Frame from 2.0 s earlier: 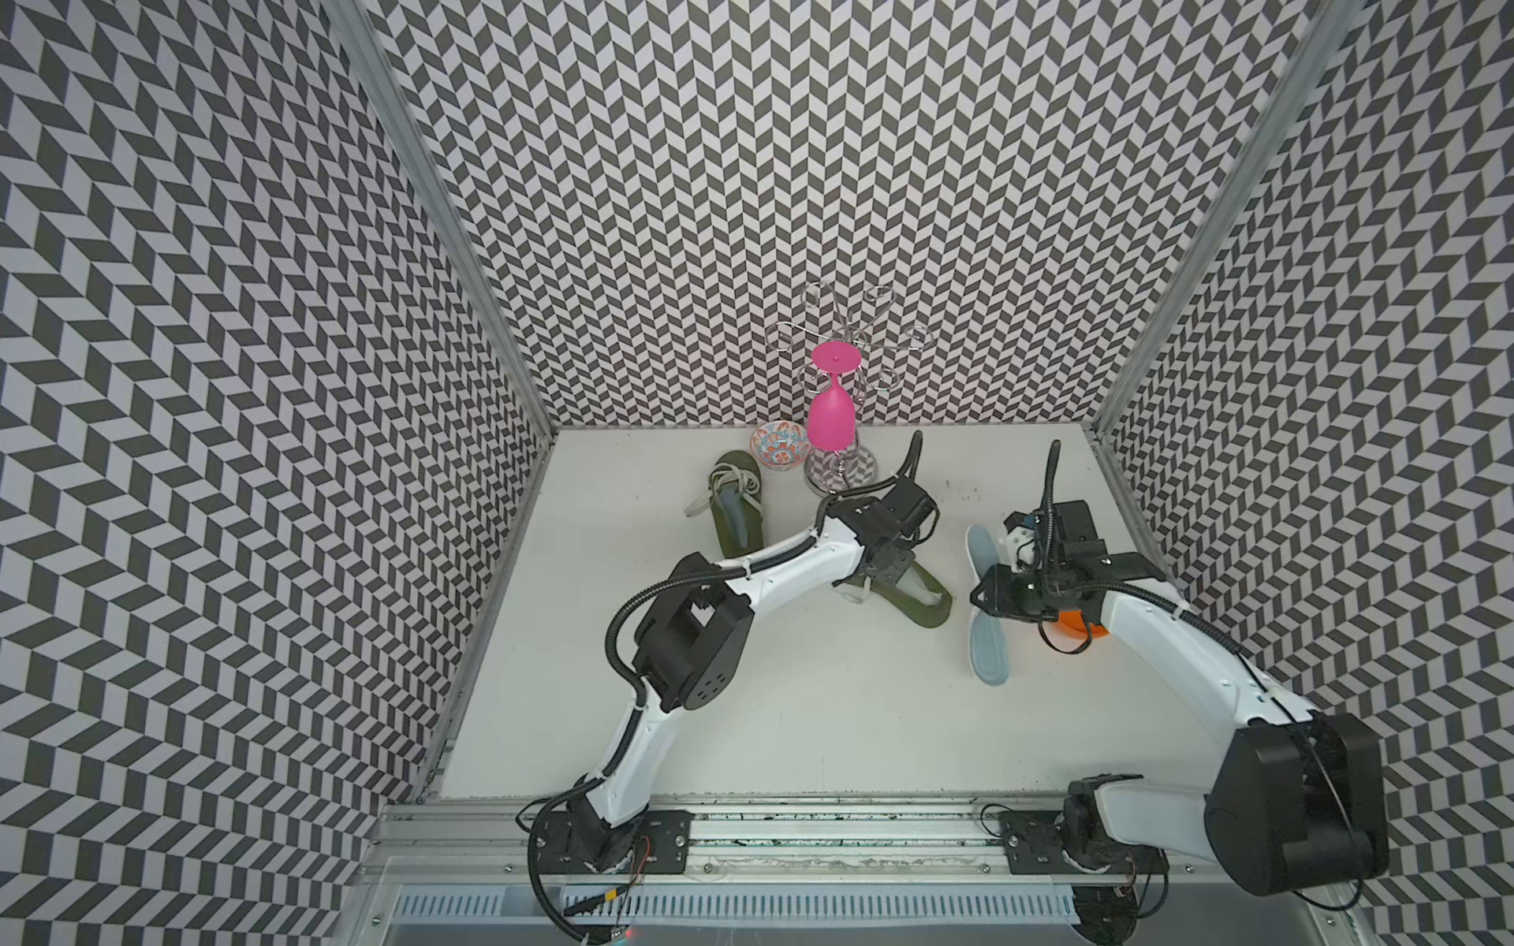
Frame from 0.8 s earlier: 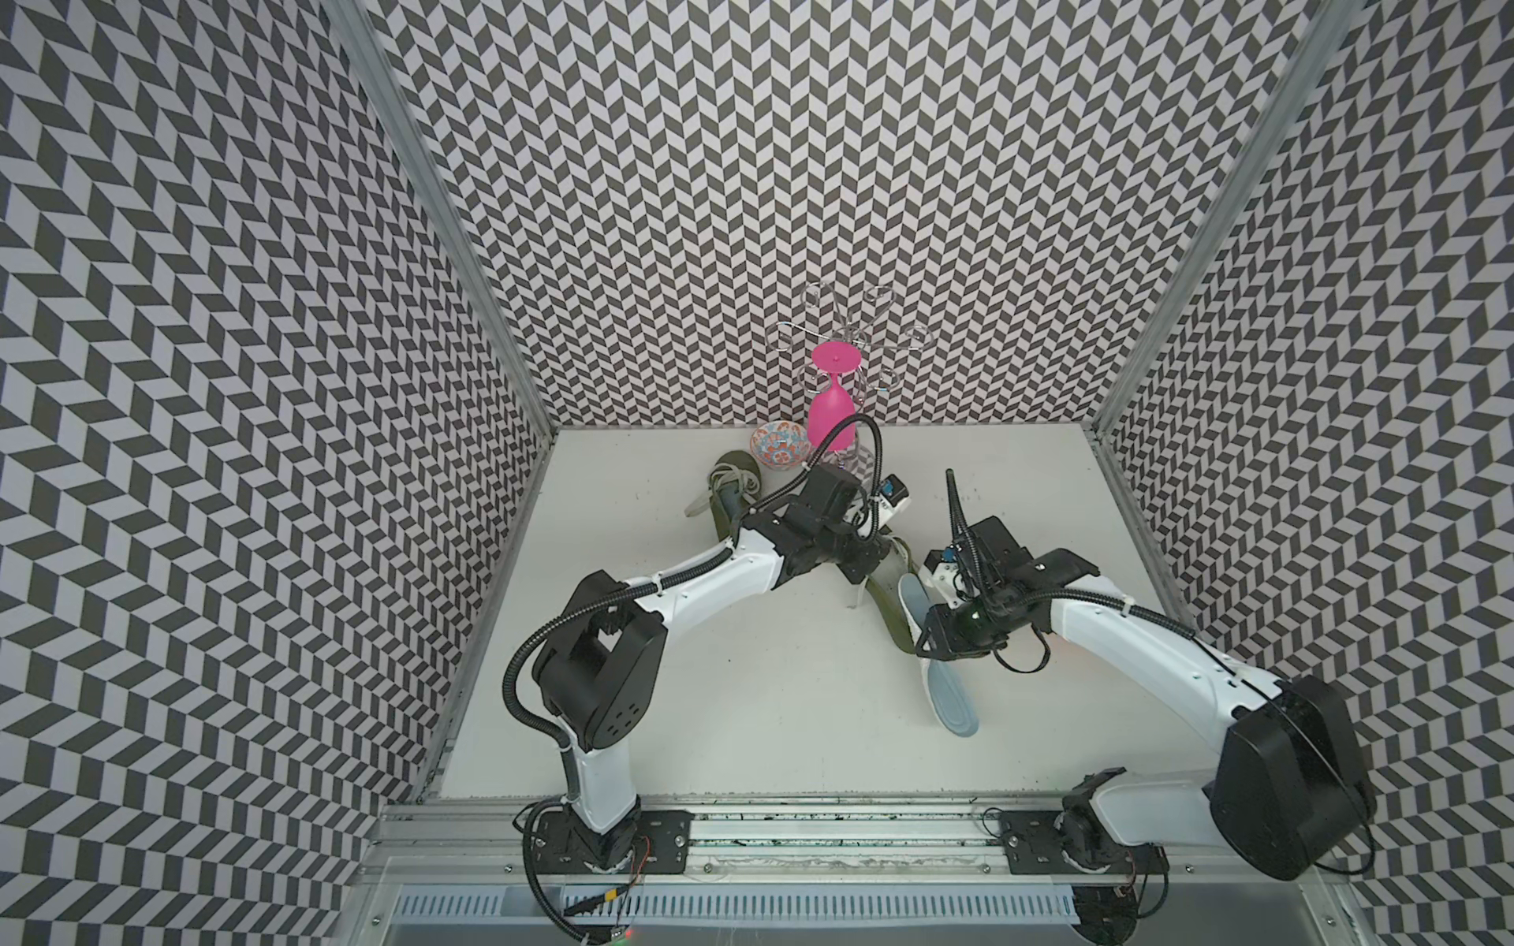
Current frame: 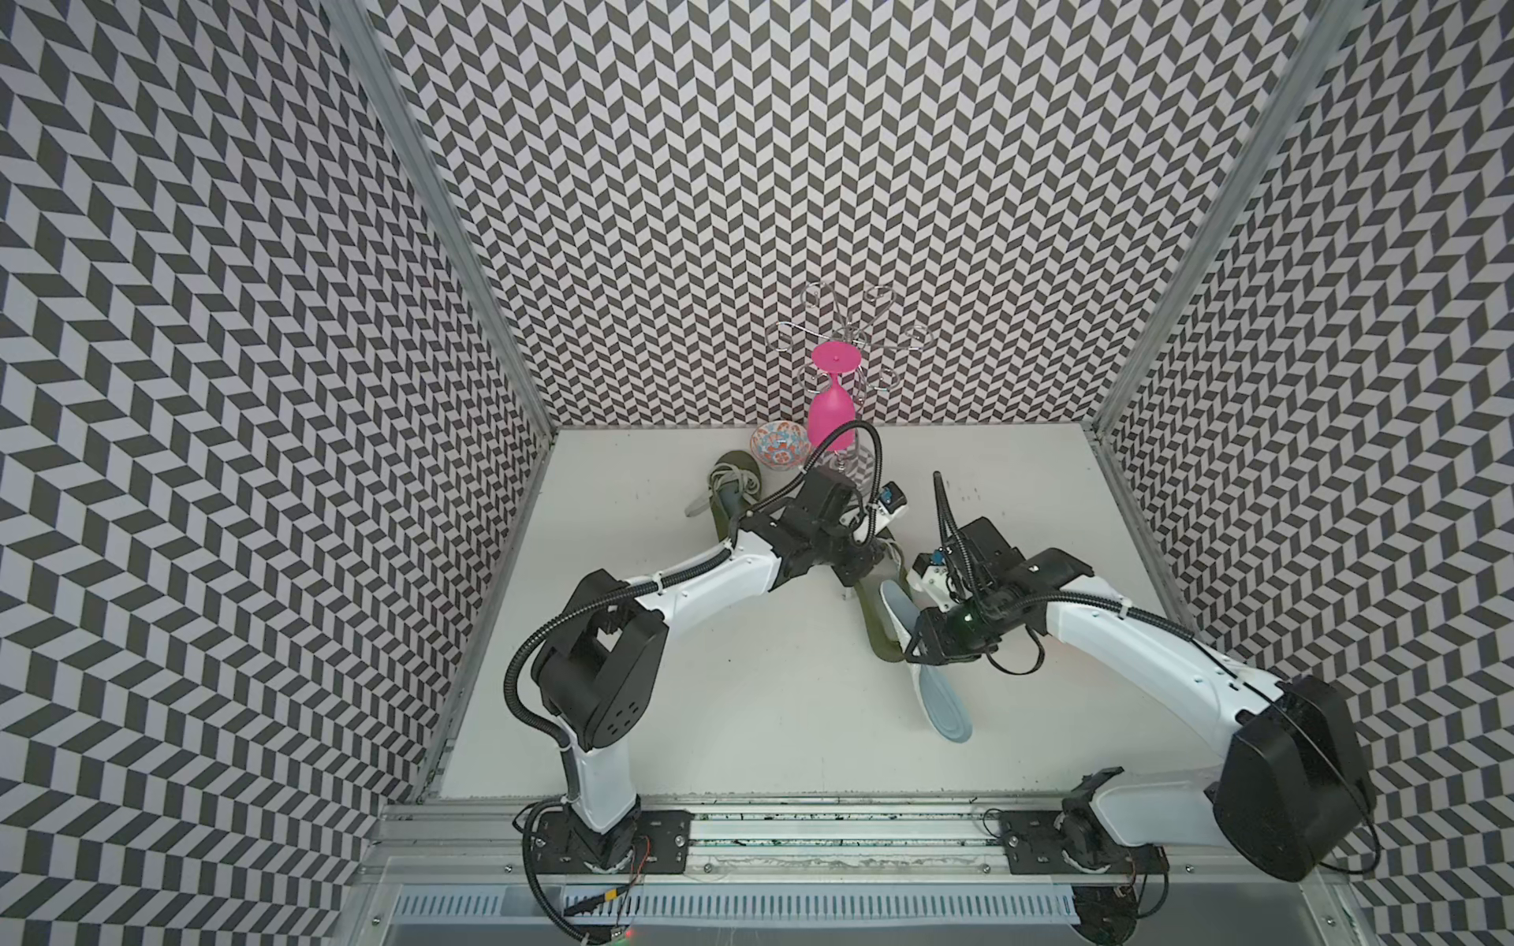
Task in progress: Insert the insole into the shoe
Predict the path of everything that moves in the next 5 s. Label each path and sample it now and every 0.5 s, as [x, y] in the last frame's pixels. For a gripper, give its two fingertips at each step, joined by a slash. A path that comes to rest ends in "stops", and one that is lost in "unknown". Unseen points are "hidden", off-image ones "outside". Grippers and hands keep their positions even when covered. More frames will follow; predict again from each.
light blue insole: [925, 662] [923, 662] [925, 660] [922, 643] [918, 625] [921, 625] [923, 625] [916, 628] [910, 622] stops
olive green laced shoe: [880, 594] [883, 605] [889, 605] [892, 604] [894, 603] [888, 618] [886, 624] [884, 620] [889, 612] stops
robot's left gripper: [881, 548]/[882, 550] [890, 559]/[891, 561] [894, 567]/[895, 569] [894, 575]/[895, 577] [891, 572]/[893, 574] [876, 582]/[877, 584] [875, 582]/[877, 583] [876, 581]/[877, 582] stops
robot's right gripper: [907, 659]/[921, 657] [899, 655]/[913, 653] [910, 656]/[924, 655] [910, 619]/[925, 615] [899, 605]/[918, 600] [895, 617]/[931, 609] [904, 627]/[942, 624] [904, 620]/[940, 620] [894, 598]/[932, 595] [933, 627]/[970, 637] [924, 654]/[951, 675]

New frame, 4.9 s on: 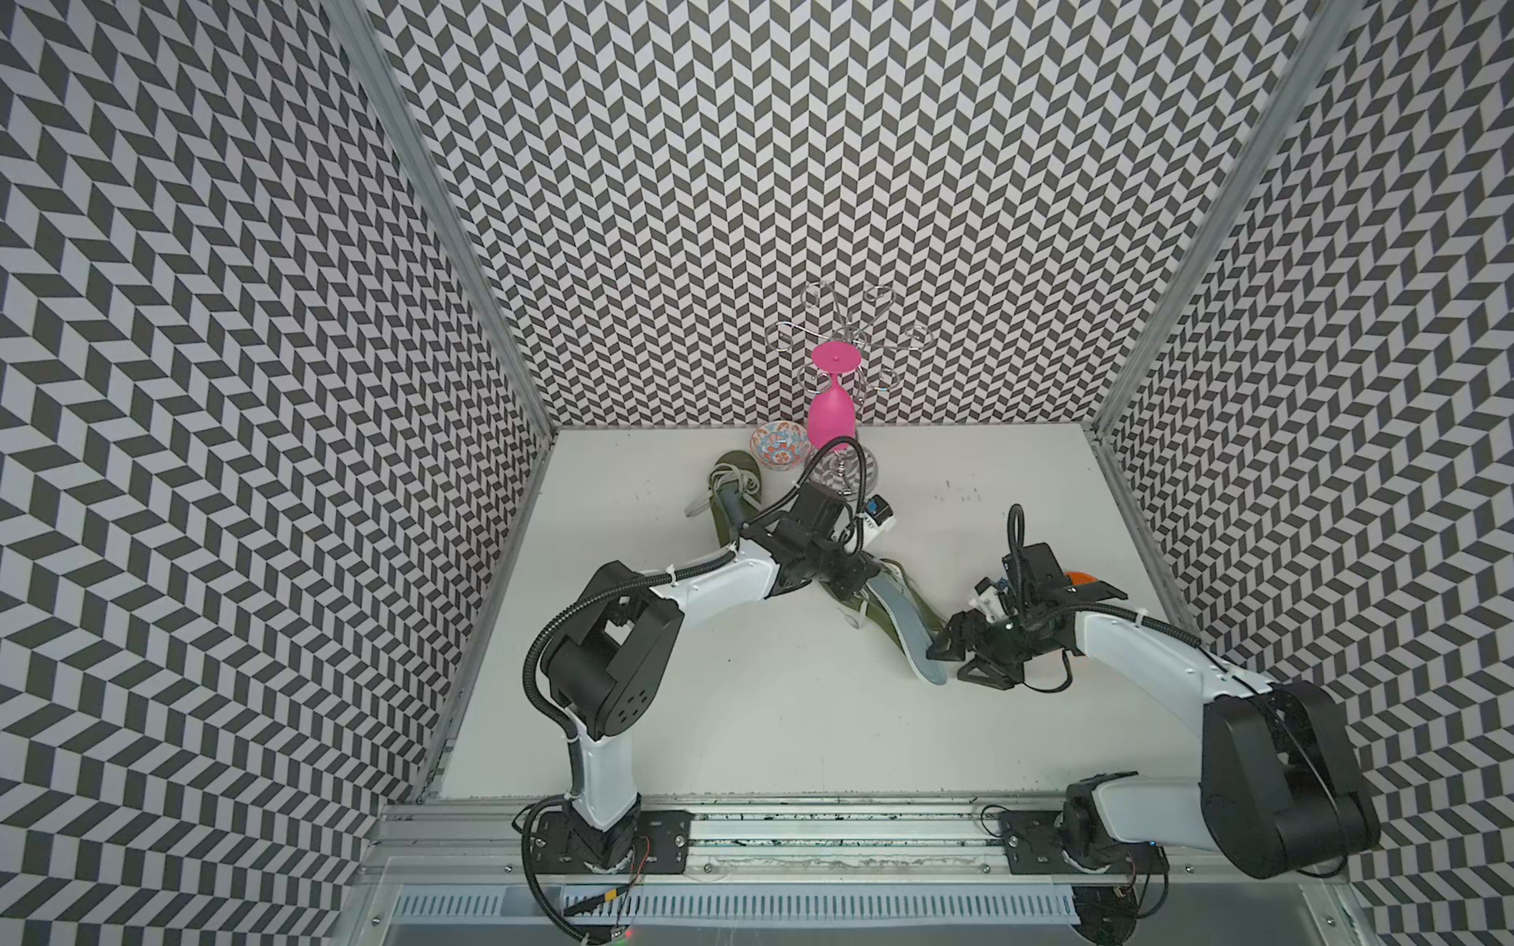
light blue insole: [906, 622] [901, 617] [897, 611] [893, 605] [895, 597] [898, 601] [895, 604] [892, 597] stops
robot's right gripper: [928, 656]/[957, 675] [920, 652]/[940, 674] [913, 642]/[926, 662] [918, 645]/[920, 649] [933, 601]/[934, 602] [924, 600]/[929, 603] [919, 634]/[939, 648] [915, 625]/[932, 648] [906, 629]/[920, 654] [904, 626]/[908, 636] [913, 585]/[917, 590]

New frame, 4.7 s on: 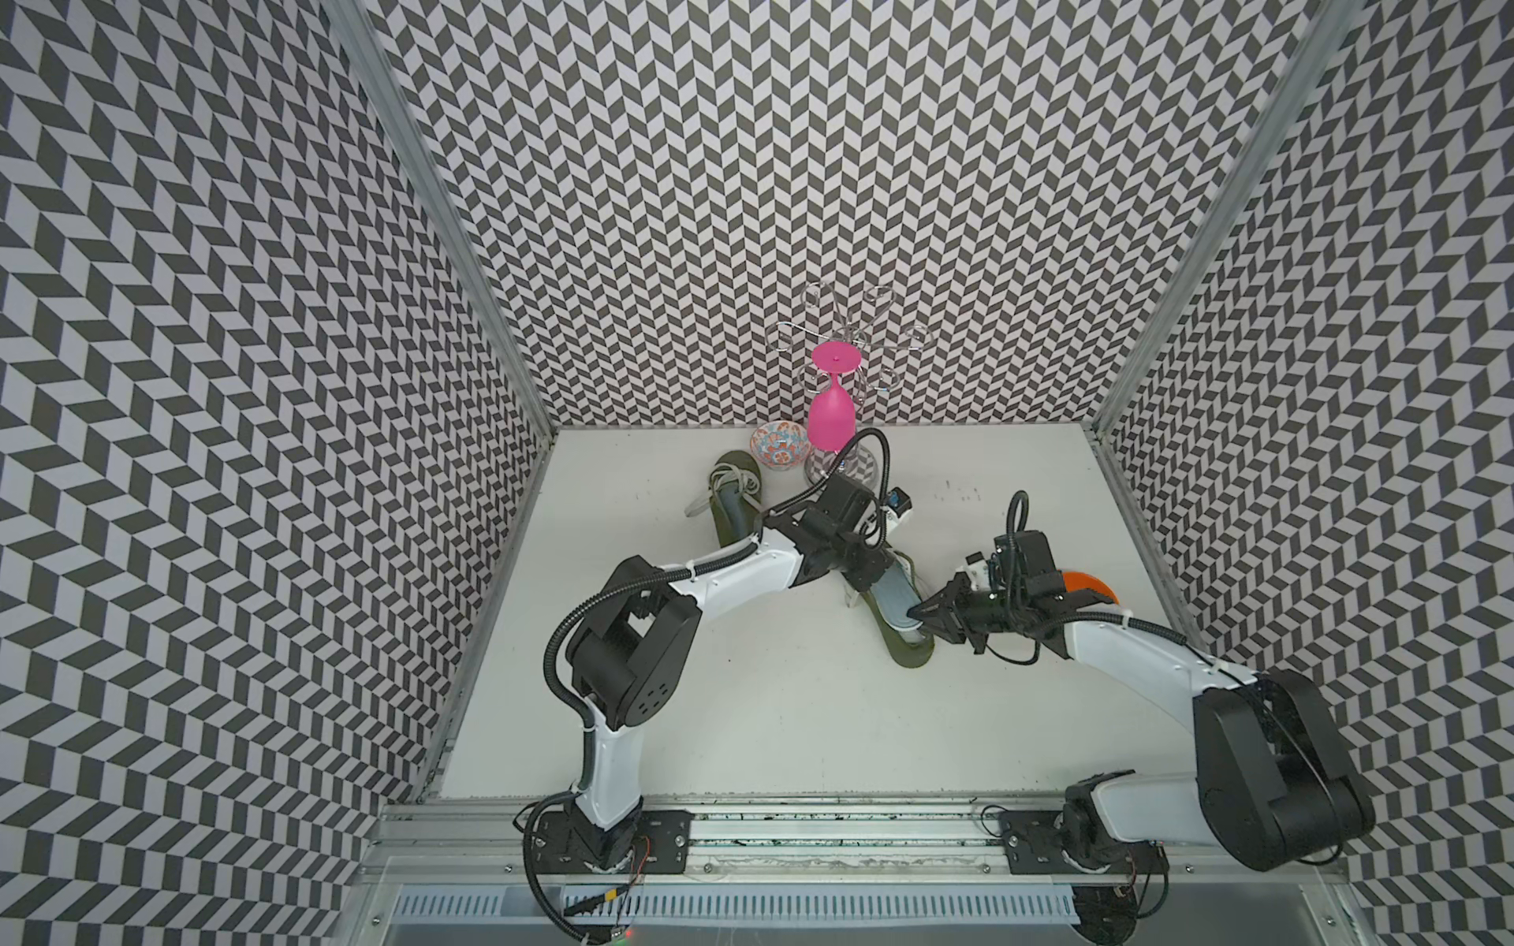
robot's right gripper: [907, 614]/[911, 620] [908, 598]/[914, 602] [913, 604]/[920, 605] [915, 612]/[922, 613] [904, 606]/[922, 606] [909, 588]/[940, 588] [920, 605]/[932, 605] [918, 577]/[929, 578] [916, 593]/[918, 594] [906, 596]/[908, 596] [900, 612]/[901, 612]

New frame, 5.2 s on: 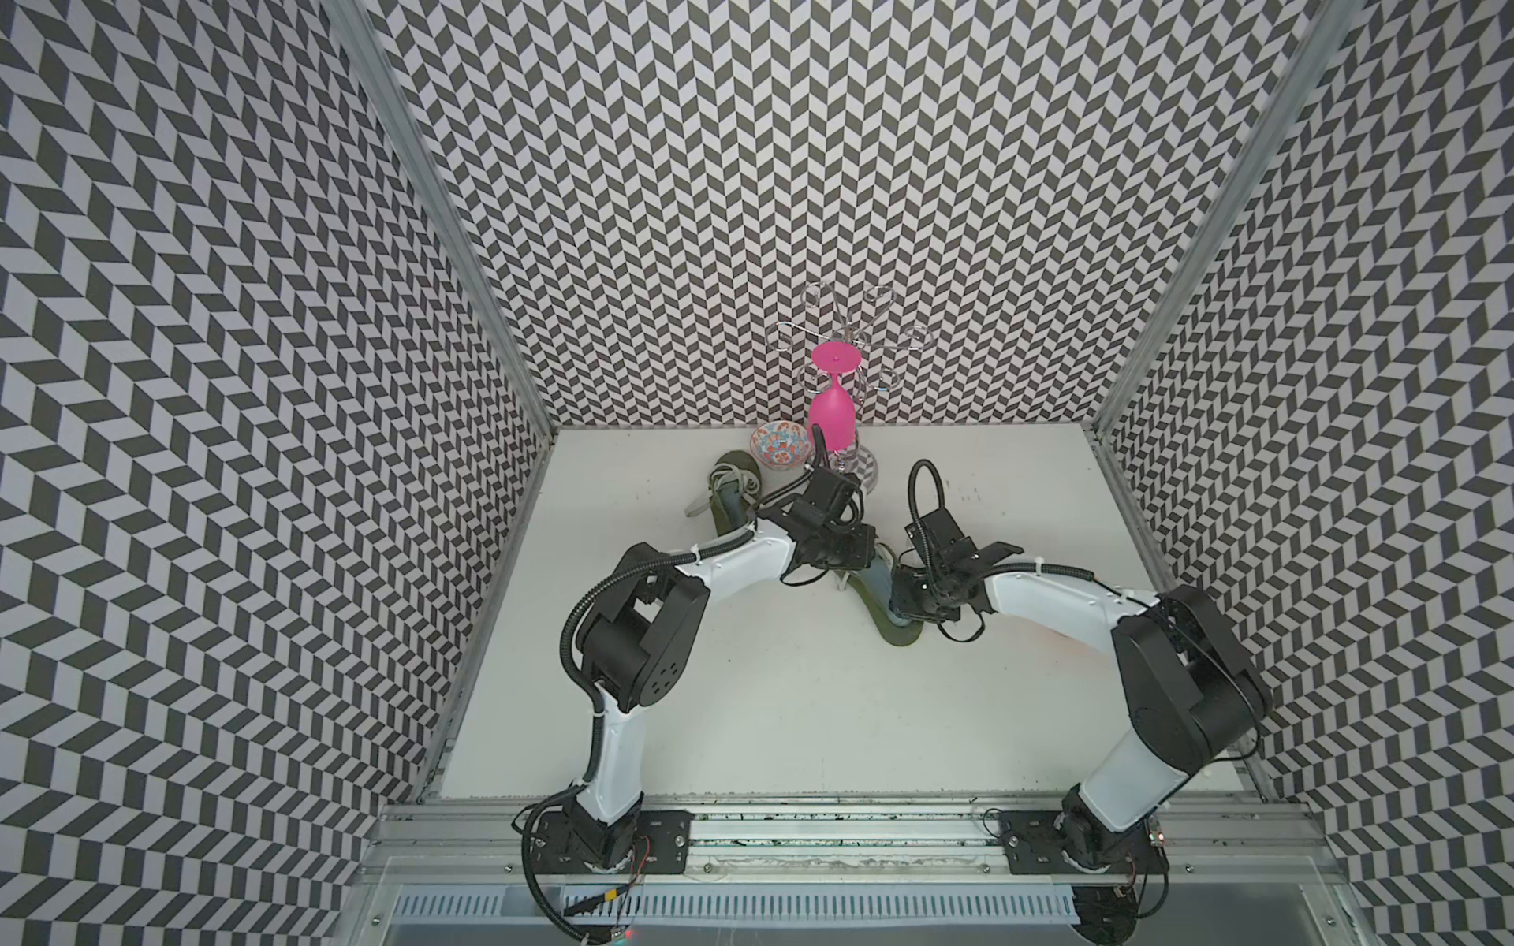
olive green laced shoe: [738, 508] [738, 508] [738, 508] [738, 508] [738, 508] [738, 508] [739, 509] [747, 521] [776, 564] [788, 570] [789, 572]
robot's left gripper: [873, 556]/[875, 556] [874, 549]/[876, 549] [879, 552]/[881, 553] [880, 551]/[882, 552] [859, 540]/[875, 545] [789, 505]/[825, 508] [741, 526]/[774, 522] [762, 550]/[769, 550] [804, 600]/[810, 600] [811, 608]/[825, 610] [779, 565]/[833, 574]
robot's right gripper: [892, 604]/[908, 607] [889, 569]/[920, 571] [903, 600]/[935, 600] [913, 587]/[937, 587] [888, 612]/[896, 614] [885, 613]/[891, 615] [886, 611]/[892, 613] [886, 611]/[891, 612] [883, 610]/[889, 612] [872, 611]/[883, 614] [863, 584]/[910, 594]

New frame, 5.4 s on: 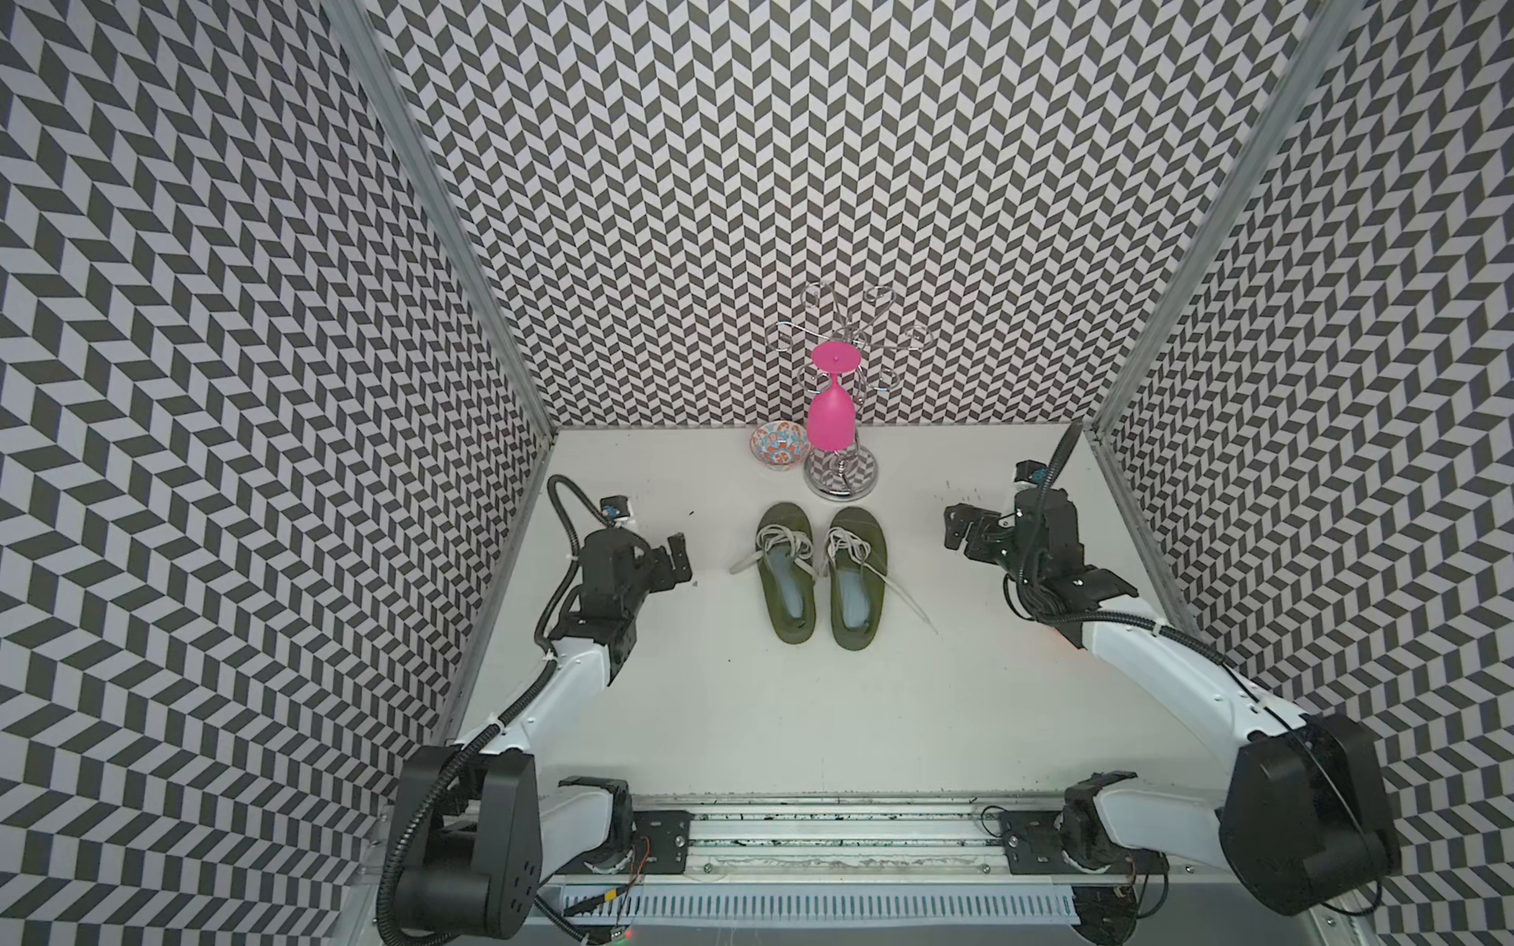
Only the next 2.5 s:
robot's left gripper: [627, 548]/[684, 538] [600, 565]/[658, 556] [599, 551]/[659, 543] stops
robot's right gripper: [945, 512]/[1001, 524] [1012, 555]/[1073, 566] [998, 540]/[1057, 544] stops

